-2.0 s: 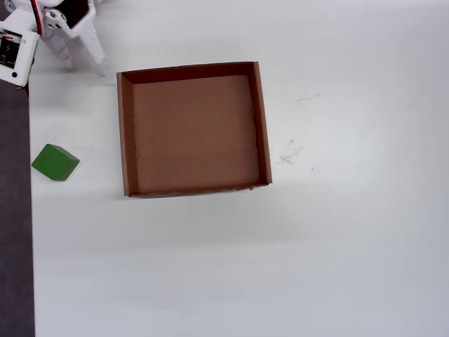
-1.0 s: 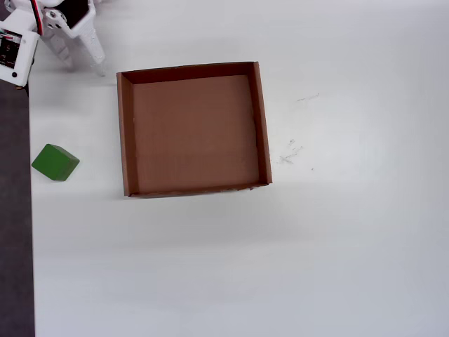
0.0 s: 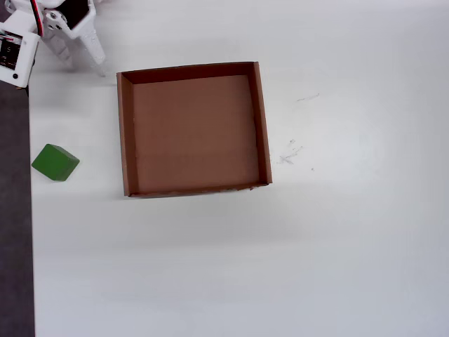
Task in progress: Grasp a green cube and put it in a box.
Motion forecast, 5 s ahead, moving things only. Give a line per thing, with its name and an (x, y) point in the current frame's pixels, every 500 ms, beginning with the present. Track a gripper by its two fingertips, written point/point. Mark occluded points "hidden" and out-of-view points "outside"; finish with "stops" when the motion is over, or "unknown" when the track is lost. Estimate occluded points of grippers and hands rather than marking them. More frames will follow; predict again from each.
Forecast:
white robot gripper: (104, 75)/(73, 69) (90, 72)/(55, 67) (76, 75)/(40, 73) (63, 92)/(27, 94) (55, 119)/(17, 123) (57, 127)/(19, 144) (63, 132)/(28, 157) (69, 136)/(37, 170) (73, 140)/(45, 175) (75, 142)/(51, 173) (79, 130)/(56, 160)

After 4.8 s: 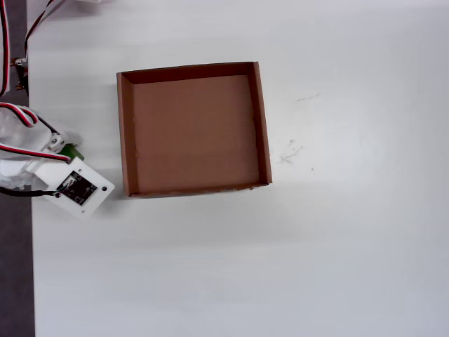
green cube: (61, 159) hidden hidden hidden (142, 103) (155, 111) (166, 115) (164, 112) stops
white robot gripper: (77, 143)/(55, 173) (81, 111)/(58, 141) (85, 79)/(62, 110) (97, 58)/(73, 88) (138, 80)/(117, 108) (167, 98)/(147, 125) (177, 103)/(158, 128) (179, 99)/(156, 127) (148, 95)/(121, 117) (108, 66)/(72, 72) (102, 69)/(68, 65)

